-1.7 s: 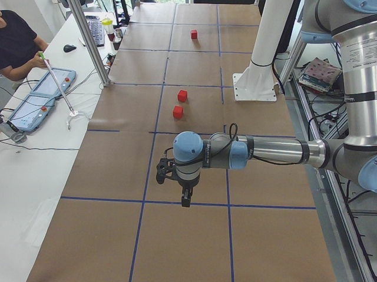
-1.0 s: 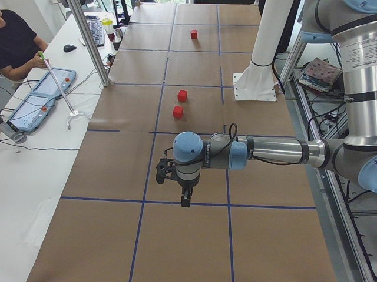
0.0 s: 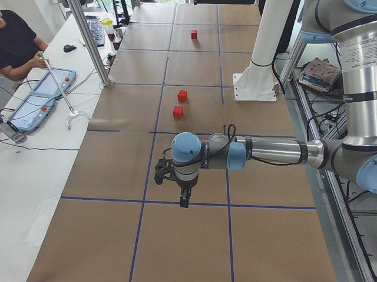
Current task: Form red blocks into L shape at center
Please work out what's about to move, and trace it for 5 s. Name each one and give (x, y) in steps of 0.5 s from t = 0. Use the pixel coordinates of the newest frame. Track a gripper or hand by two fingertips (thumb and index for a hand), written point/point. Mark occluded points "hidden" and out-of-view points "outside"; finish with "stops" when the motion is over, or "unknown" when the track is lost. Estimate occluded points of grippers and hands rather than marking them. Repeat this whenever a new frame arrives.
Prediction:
red block: (194, 35) (194, 35) (194, 35) (194, 35) (194, 35) (194, 35) (194, 34) (193, 34) (197, 41) (198, 54) (199, 67)
robot's right gripper: (196, 6)/(196, 2) (196, 12)/(195, 8) (196, 21)/(194, 16) (195, 29)/(193, 24) (195, 35)/(193, 30) (195, 36)/(194, 30) (196, 38)/(195, 33) (196, 37)/(194, 34) (198, 44)/(197, 41) (203, 63)/(204, 60) (203, 77)/(204, 73)

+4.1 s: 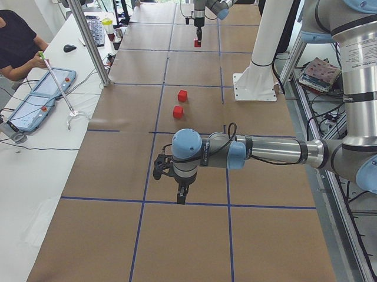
red block: (197, 43) (198, 56) (199, 69) (200, 79) (200, 81) (200, 82) (201, 84) (201, 85) (201, 85) hidden hidden
robot's left gripper: (182, 200)/(187, 179) (181, 199)/(186, 179) (181, 200)/(186, 179) (181, 198)/(186, 177) (182, 196)/(186, 176) (183, 195)/(187, 174) (183, 194)/(187, 173) (182, 193)/(187, 172) (181, 192)/(186, 172) (174, 182)/(178, 161) (161, 147)/(168, 129)
robot's right gripper: (199, 46)/(198, 44) (204, 65)/(204, 62) (202, 78)/(203, 74) (200, 84)/(201, 80) (200, 86)/(201, 82) (201, 87)/(202, 83) (201, 88)/(202, 83) (201, 88)/(202, 83) (200, 87)/(201, 79) (197, 70)/(198, 64) (190, 54)/(192, 49)

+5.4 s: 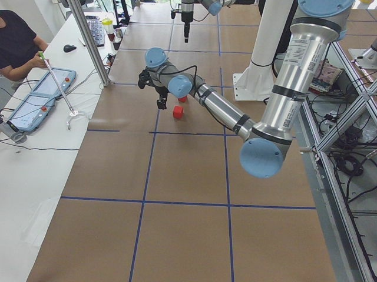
red block: (183, 96) (183, 96) (183, 96) (183, 96) (183, 96) (183, 93) (183, 89) (184, 85) (190, 82) (192, 83) (193, 83)
robot's left gripper: (164, 110)/(169, 95) (173, 92)/(178, 80) (178, 96)/(184, 87) (179, 98)/(184, 89) (180, 99)/(184, 90) (180, 100)/(184, 92) (179, 94)/(181, 89) (183, 87)/(185, 81) (189, 85)/(190, 80) stops

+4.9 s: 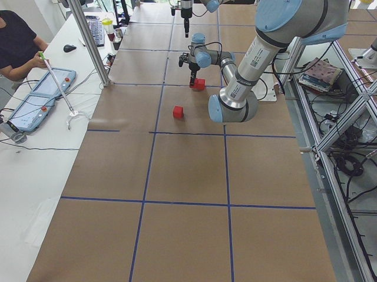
hand on the left: (42, 55)/(48, 61) (42, 55)/(48, 61) (42, 55)/(48, 61) (42, 55)/(48, 61) (44, 54)/(50, 59) (50, 50)/(56, 53) (55, 46)/(61, 47) (61, 43)/(67, 42) (66, 44)/(72, 44) stops
robot's left gripper: (192, 86)/(193, 81) (193, 86)/(194, 81) (194, 86)/(195, 81) (194, 87)/(196, 79) (192, 82)/(194, 73) (177, 87)/(181, 78) (167, 103)/(173, 93) (169, 109)/(173, 99) (170, 114)/(174, 104) (174, 115)/(178, 105) (176, 115)/(179, 107)

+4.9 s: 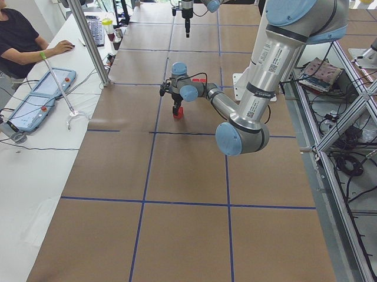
red block: (178, 112) (181, 104) (185, 97) (188, 91) (190, 90) (192, 90) stops
hand on the left: (67, 44)/(73, 45) (67, 44)/(73, 45) (67, 44)/(74, 45) (67, 45)/(74, 45) (67, 45)/(74, 45) (67, 45)/(74, 45) (67, 45)/(74, 45) (62, 42)/(69, 41) (53, 39)/(59, 37) (46, 48)/(54, 53) (42, 52)/(51, 61)
robot's left gripper: (176, 115)/(179, 106) (177, 112)/(179, 106) (182, 101)/(181, 94) (190, 94)/(185, 89) (195, 92)/(188, 89) (196, 92)/(188, 90) (197, 91)/(189, 90) stops

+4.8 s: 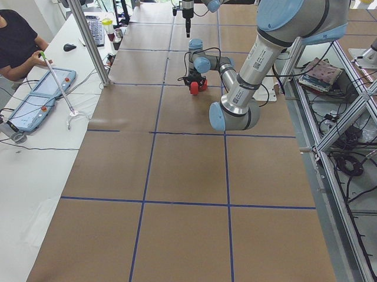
robot's left gripper: (198, 90)/(190, 90) (199, 90)/(191, 90) (199, 90)/(192, 90) (199, 90)/(192, 90) (199, 91)/(191, 90) (201, 90)/(190, 89) (202, 87)/(189, 86) (197, 81)/(184, 79) (196, 82)/(183, 78) (191, 97)/(181, 88) (182, 112)/(177, 102)
robot's right gripper: (189, 39)/(189, 33) (189, 39)/(189, 33) (189, 39)/(189, 33) (189, 39)/(189, 33) (189, 39)/(189, 33) (189, 39)/(189, 33) (189, 39)/(189, 33) (189, 39)/(189, 33) (187, 37)/(188, 31) (182, 29)/(183, 24) (179, 21)/(180, 15)

